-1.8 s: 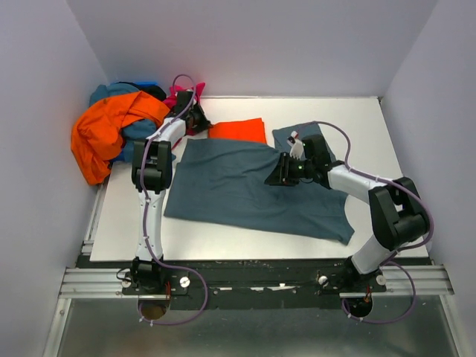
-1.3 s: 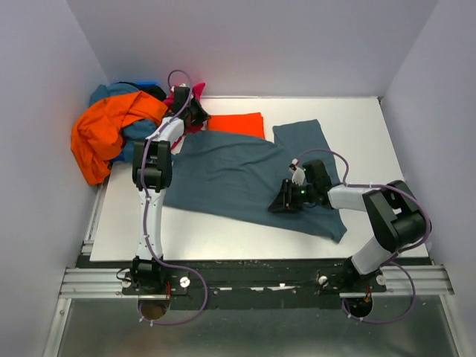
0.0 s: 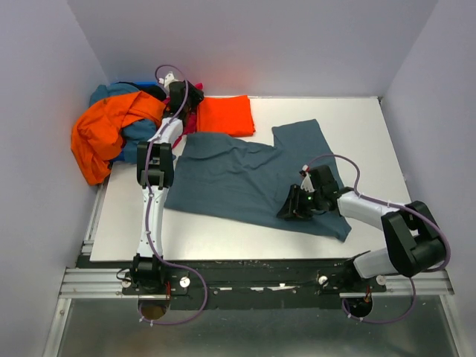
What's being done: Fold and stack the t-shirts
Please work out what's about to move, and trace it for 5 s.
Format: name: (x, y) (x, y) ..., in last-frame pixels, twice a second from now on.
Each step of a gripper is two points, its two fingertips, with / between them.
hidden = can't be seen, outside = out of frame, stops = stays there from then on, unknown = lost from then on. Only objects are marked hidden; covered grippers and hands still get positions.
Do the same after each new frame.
robot's left gripper: (192, 98)/(200, 90) (194, 97)/(206, 87) (184, 129)/(199, 120) (155, 191)/(165, 181) (158, 208)/(167, 198) (168, 203)/(168, 203) (158, 216)/(158, 216) (149, 215)/(163, 197) (175, 153)/(189, 145) (177, 144)/(189, 139) (171, 150)/(178, 146)
robot's right gripper: (278, 215)/(287, 218) (281, 198)/(291, 200) (289, 191)/(299, 193) (295, 190)/(305, 193) (295, 191)/(305, 194) (295, 192)/(305, 195) (314, 194)/(325, 199) (313, 178)/(324, 183) (306, 163)/(317, 167) stops

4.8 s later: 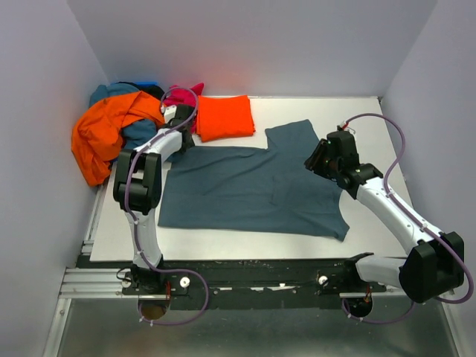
robot's left gripper: (173, 151)/(184, 146) (173, 151)/(181, 147) (175, 148)/(176, 148) (174, 145)/(174, 145) (176, 142)/(176, 142) (176, 142)/(176, 142) (178, 142)/(178, 142) (178, 142)/(178, 142) (176, 141)/(176, 141) (176, 141)/(176, 141) (176, 137)/(176, 137)
robot's right gripper: (306, 162)/(316, 167) (306, 162)/(317, 166) (309, 162)/(319, 167) (312, 134)/(321, 140) (307, 116)/(316, 120) (306, 119)/(318, 126) (305, 124)/(314, 131) (305, 126)/(313, 132) (307, 131)/(307, 131) (314, 126)/(314, 126) (315, 132)/(315, 132)

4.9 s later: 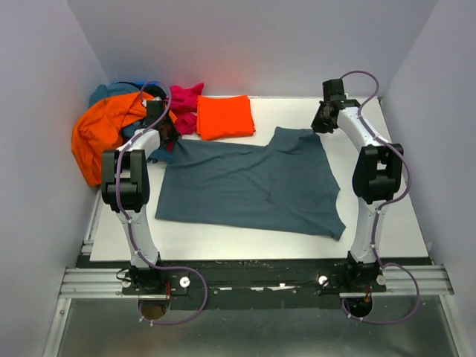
grey-blue t-shirt: (252, 184) (250, 186) (250, 190) (250, 196) stops
robot's left gripper: (176, 137)/(176, 137) (173, 137)/(173, 137) (170, 146)/(170, 146) (168, 157)/(168, 157) (168, 170)/(168, 170) (166, 179)/(166, 179) (164, 171)/(164, 171) (159, 183)/(173, 173) (185, 162)/(187, 161) (231, 161)/(231, 161) (240, 169)/(240, 169)
robot's right gripper: (315, 130)/(315, 130) (321, 139)/(321, 139) (325, 154)/(325, 154) (329, 175)/(329, 175) (325, 198)/(325, 198) (322, 202)/(322, 202) (324, 188)/(324, 188) (316, 189)/(331, 196) (305, 172)/(317, 177) (294, 174)/(307, 179) (295, 178)/(301, 180)

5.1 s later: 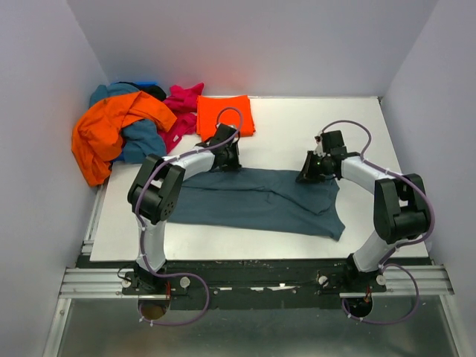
robot's left gripper: (240, 169)/(240, 169) (239, 170)/(239, 170) (243, 170)/(243, 170) (261, 168)/(261, 168) (269, 174)/(269, 174) (271, 178)/(272, 179) (279, 194)/(288, 199) (278, 196)/(291, 203) (282, 199)/(293, 205) (287, 203)/(287, 203) (276, 201)/(276, 201)
robot's right gripper: (297, 180)/(299, 181) (295, 192)/(295, 192) (279, 223)/(288, 225) (291, 185)/(303, 188) (300, 191)/(315, 194) (314, 196)/(314, 196) (313, 211)/(315, 211) (313, 210)/(315, 211) (313, 211)/(314, 212) (313, 212)/(314, 212) (310, 214)/(312, 215)

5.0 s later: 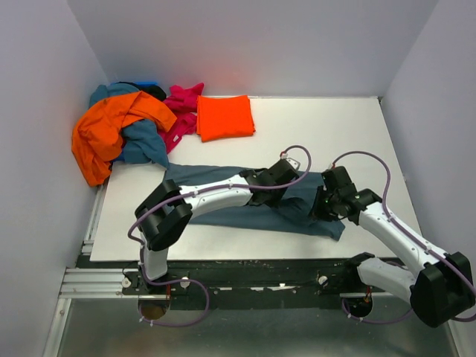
grey-blue t-shirt: (250, 199) (250, 199) (250, 199) (250, 199) (250, 199) (250, 199) (250, 199) (250, 199) (251, 199) (260, 184) (263, 174)
robot's left gripper: (273, 200)/(273, 200) (257, 211)/(257, 211) (256, 206)/(262, 208) (234, 176)/(234, 176) (201, 173)/(201, 173) (189, 174)/(189, 174) (206, 172)/(206, 172) (233, 184)/(238, 184) (225, 181)/(229, 181) (204, 173)/(205, 173) (210, 176)/(210, 176)
robot's right gripper: (309, 215)/(313, 216) (305, 216)/(319, 221) (310, 213)/(310, 214) (311, 221)/(311, 221) (319, 197)/(319, 197) (330, 191)/(330, 191) (332, 166)/(335, 169) (325, 185)/(330, 191) (326, 188)/(326, 188) (324, 156)/(324, 156) (321, 135)/(321, 135)

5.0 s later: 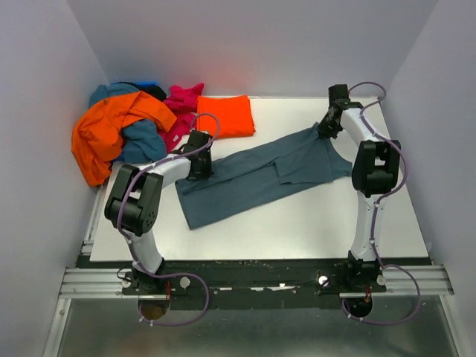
grey-blue t-shirt: (263, 174) (267, 177) (273, 197) (273, 202) (273, 202) (273, 202) (273, 202) (271, 198) (267, 186) stops
robot's left gripper: (210, 176)/(210, 176) (234, 197)/(234, 197) (241, 225)/(241, 225) (226, 198)/(236, 195) (247, 161)/(261, 161) (264, 155)/(277, 156) (271, 152)/(281, 152) (281, 149)/(281, 149) (263, 134)/(263, 134) stops
robot's right gripper: (321, 136)/(321, 136) (318, 134)/(318, 134) (318, 131)/(323, 135) (331, 139)/(331, 139) (327, 178)/(327, 178) (325, 182)/(325, 182) (329, 180)/(329, 180) (330, 187)/(330, 187) (309, 204)/(316, 208) (285, 222)/(294, 227) (281, 218)/(286, 220)

